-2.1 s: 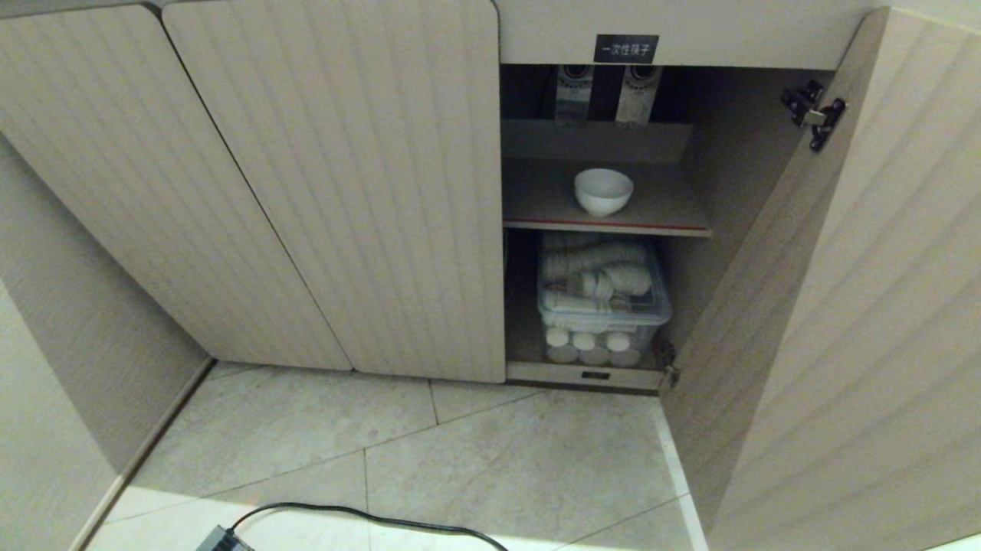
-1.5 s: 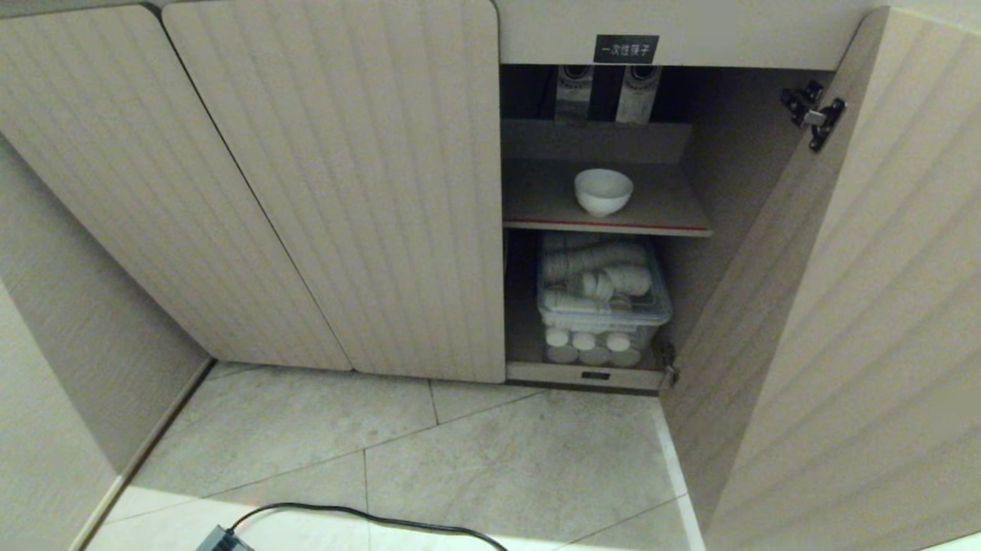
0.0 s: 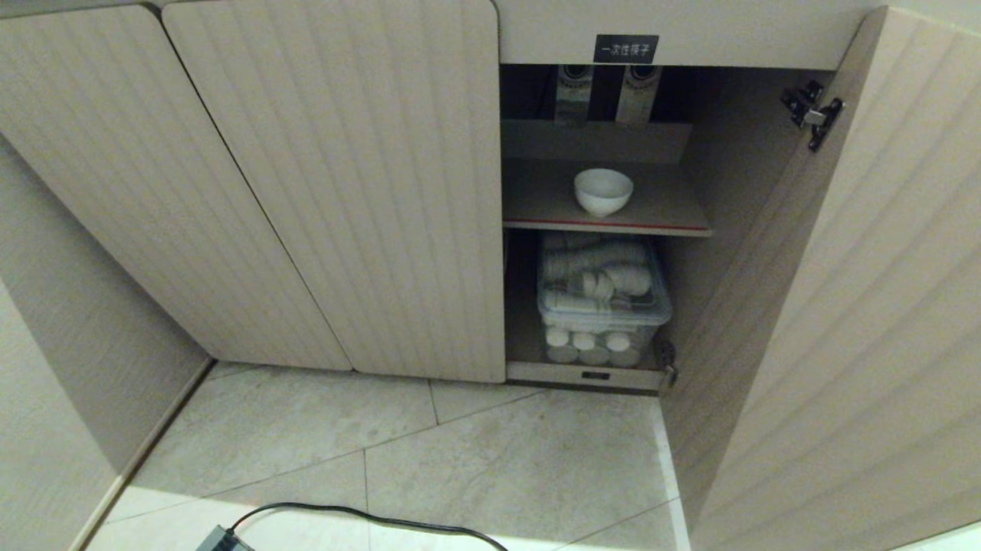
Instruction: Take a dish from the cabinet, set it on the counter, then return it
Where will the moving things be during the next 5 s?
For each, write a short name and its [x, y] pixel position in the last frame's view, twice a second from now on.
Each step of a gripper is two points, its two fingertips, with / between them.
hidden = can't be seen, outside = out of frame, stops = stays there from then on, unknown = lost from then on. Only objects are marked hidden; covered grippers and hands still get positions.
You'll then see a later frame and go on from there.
ribbed beige cabinet door: [871, 326] [867, 326] [864, 326] [861, 325] [858, 324] [853, 321] [848, 317] [837, 305] [819, 282] [765, 254] [710, 226]
robot's right gripper: outside outside outside outside [955, 406]/[957, 405] [919, 363]/[921, 362] [889, 330]/[892, 330] [870, 300]/[872, 300] [842, 283]/[844, 283] [796, 267]/[798, 267] [724, 250]/[726, 250]

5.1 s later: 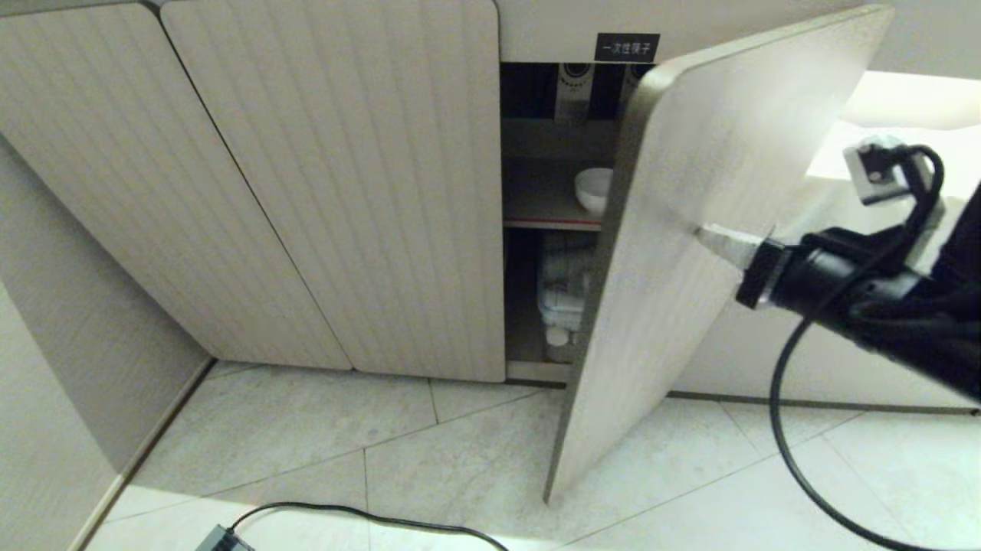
ribbed beige cabinet door: [696, 219] [671, 191] [661, 179] [660, 174] [659, 171] stops
robot's right gripper: [699, 228]/[702, 228] [667, 127]/[669, 128] [744, 133]/[747, 134] [850, 160]/[853, 161] [926, 293]/[929, 293] [930, 450]/[934, 449] outside outside outside stops

